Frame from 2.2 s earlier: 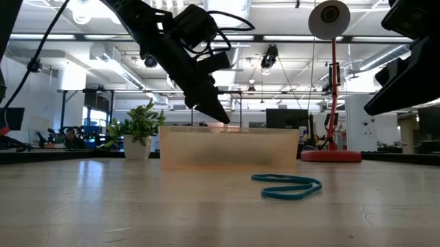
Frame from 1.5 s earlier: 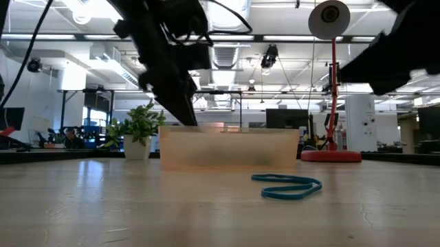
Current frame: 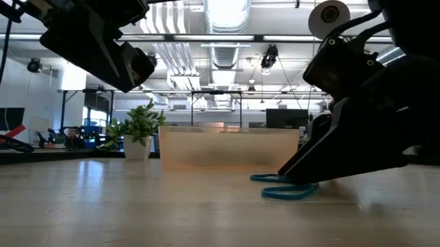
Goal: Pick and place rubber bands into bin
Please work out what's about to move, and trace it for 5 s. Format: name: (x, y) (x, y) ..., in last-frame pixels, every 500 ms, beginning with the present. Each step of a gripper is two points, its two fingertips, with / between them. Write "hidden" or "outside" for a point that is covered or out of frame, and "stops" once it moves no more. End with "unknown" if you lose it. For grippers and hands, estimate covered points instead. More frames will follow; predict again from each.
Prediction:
teal rubber band: (286, 187) (286, 184) (291, 185) (307, 139) hidden hidden hidden hidden hidden hidden hidden
robot's left gripper: (132, 85)/(120, 77) (136, 80)/(124, 71) (137, 78)/(125, 70) (139, 76)/(127, 68) (140, 75)/(128, 67) (140, 76)/(128, 68) (142, 75)/(130, 67) (173, 23)/(163, 11) (214, 55)/(213, 54) (165, 50)/(163, 49) (124, 46)/(122, 45)
robot's right gripper: (292, 195)/(284, 190) (295, 210)/(290, 204) (293, 196)/(293, 196) (269, 108)/(269, 108) (237, 58)/(237, 58) (236, 85)/(236, 85) (233, 92)/(235, 93) (232, 79)/(235, 79) (264, 43)/(264, 45) (310, 47)/(309, 49) (335, 36)/(333, 38)

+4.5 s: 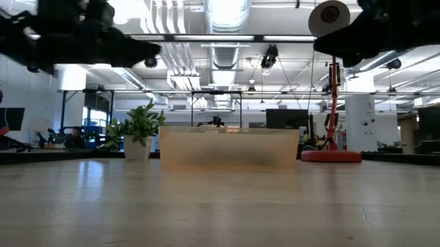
robot's left gripper: (165, 50)/(163, 49) (124, 46)/(122, 45) (118, 51)/(115, 50) (117, 59)/(114, 58) (117, 71)/(113, 71) (111, 66)/(106, 65) (115, 67)/(111, 66) (116, 75)/(112, 75) (117, 85)/(113, 85) (117, 90)/(113, 91) (117, 91)/(113, 91)
robot's right gripper: (310, 47)/(309, 49) (335, 36)/(333, 38) (345, 36)/(342, 39) (351, 58)/(348, 60) (346, 79)/(343, 81) (345, 73)/(343, 74) (338, 76)/(337, 77) (341, 79)/(339, 80) stops

